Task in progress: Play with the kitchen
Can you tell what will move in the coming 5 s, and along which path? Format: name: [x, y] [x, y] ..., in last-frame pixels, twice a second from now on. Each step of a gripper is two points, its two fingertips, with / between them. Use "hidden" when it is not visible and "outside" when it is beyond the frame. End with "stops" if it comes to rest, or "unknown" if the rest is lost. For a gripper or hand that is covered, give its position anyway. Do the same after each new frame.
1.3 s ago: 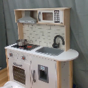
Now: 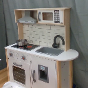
gripper: outside/[1, 58] outside outside outside outside outside outside outside/[1, 34] outside/[5, 31] [2, 27]/[8, 28] [6, 23]/[12, 24]

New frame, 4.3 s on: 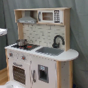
gripper: [0, 28]/[7, 29] [4, 24]/[11, 25] [10, 22]/[16, 22] [16, 20]/[23, 20] [23, 20]/[30, 20] [29, 19]/[36, 20] [33, 18]/[39, 18] [35, 19]/[41, 19] [36, 19]/[42, 20] [37, 19]/[43, 19] [37, 19]/[43, 19]

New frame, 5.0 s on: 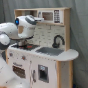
white toy microwave door: [50, 16] [50, 16] [50, 16] [50, 16] [50, 16] [50, 16] [50, 16] [49, 17] [49, 17] stops
gripper: [37, 19]/[43, 19] [39, 19]/[42, 19] [39, 18]/[39, 18] [34, 17]/[41, 17] [37, 18]/[43, 19] [39, 19]/[39, 19] [39, 19]/[39, 19] [38, 19]/[38, 19] [37, 19]/[37, 19] [36, 20]/[36, 20] [33, 19]/[40, 20]

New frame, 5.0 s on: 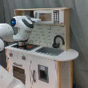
gripper: [33, 19]/[40, 20] [31, 17]/[38, 18] [26, 11]/[33, 12] [21, 8]/[28, 9] [17, 6]/[24, 7] [14, 5]/[21, 7] [12, 5]/[19, 7] [11, 4]/[18, 7] [11, 4]/[17, 8] [11, 5]/[18, 9] [12, 5]/[18, 10]

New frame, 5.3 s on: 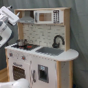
gripper: [12, 6]/[19, 11] [14, 7]/[20, 12] [15, 7]/[21, 13] [15, 7]/[21, 14] [15, 8]/[21, 15] [16, 9]/[21, 17] [18, 11]/[22, 18] [23, 11]/[26, 19] [25, 11]/[28, 19] [28, 15]/[28, 15] [30, 17]/[30, 17]

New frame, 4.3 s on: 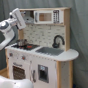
gripper: [27, 15]/[27, 15] [30, 16]/[30, 16] [34, 17]/[34, 17] [34, 17]/[34, 17] [34, 16]/[34, 16] [39, 16]/[39, 16] [38, 17]/[38, 17] [39, 17]/[39, 17] [40, 19]/[40, 19] [39, 20]/[39, 20] [40, 20]/[40, 20]

